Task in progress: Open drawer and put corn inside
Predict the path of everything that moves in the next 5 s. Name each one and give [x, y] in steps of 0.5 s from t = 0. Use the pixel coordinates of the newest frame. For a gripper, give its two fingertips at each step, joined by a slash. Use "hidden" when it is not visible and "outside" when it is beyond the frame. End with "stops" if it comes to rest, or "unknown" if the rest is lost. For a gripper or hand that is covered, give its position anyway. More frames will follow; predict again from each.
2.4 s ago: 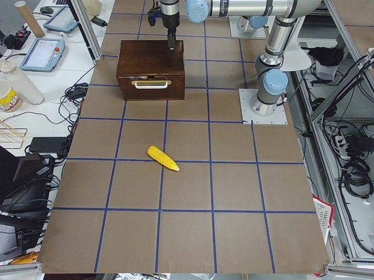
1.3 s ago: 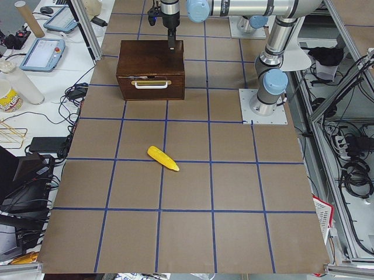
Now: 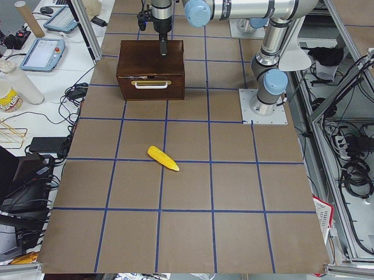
robot's left gripper: [164, 59]/[164, 46] [154, 79]/[155, 64] [145, 96]/[147, 80] [146, 99]/[147, 82] [148, 101]/[149, 85] [148, 102]/[149, 86] [149, 101]/[150, 86] [151, 103]/[152, 87] [150, 104]/[151, 88] [149, 105]/[151, 89] [149, 109]/[152, 93]

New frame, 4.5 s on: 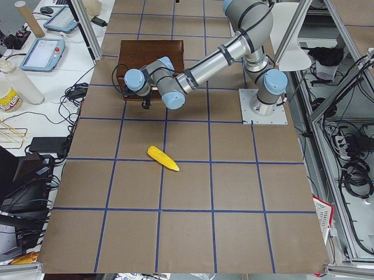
wooden drawer with white handle: [151, 74] [151, 77] [151, 81] [151, 85] [151, 88] [151, 91] [151, 94] stops
robot's left gripper: [149, 105]/[151, 89] [149, 109]/[152, 93] [148, 113]/[151, 97] [146, 115]/[150, 99] [147, 119]/[150, 103] [145, 121]/[149, 105] [144, 124]/[149, 108] [143, 126]/[148, 110] [143, 128]/[149, 111] [142, 135]/[148, 118] [146, 149]/[155, 133]

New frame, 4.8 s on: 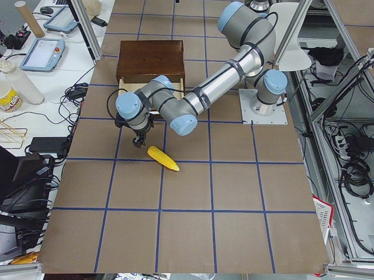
yellow corn cob: [162, 158] [162, 158] [162, 159] [159, 155] [154, 149] [148, 144] [144, 123] [140, 93] [142, 86] [145, 88] [149, 92]
robot's left gripper: [144, 144]/[152, 128] [149, 156]/[160, 142] [155, 161]/[167, 149] [159, 165]/[169, 155] [161, 164]/[166, 158] [151, 157]/[155, 150] [145, 128]/[148, 123] [143, 100]/[145, 95] [144, 90]/[145, 85] [148, 89]/[149, 84] [153, 96]/[153, 91]

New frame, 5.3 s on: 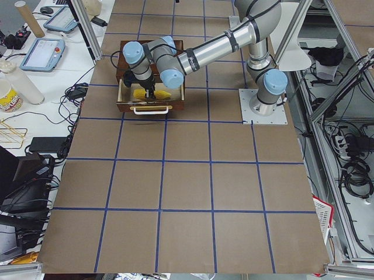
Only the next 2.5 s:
robot's left gripper: [154, 98]/[155, 94] [154, 99]/[155, 93] [150, 96]/[152, 81] [148, 80]/[150, 65] [152, 62]/[155, 49] [161, 47]/[164, 35]

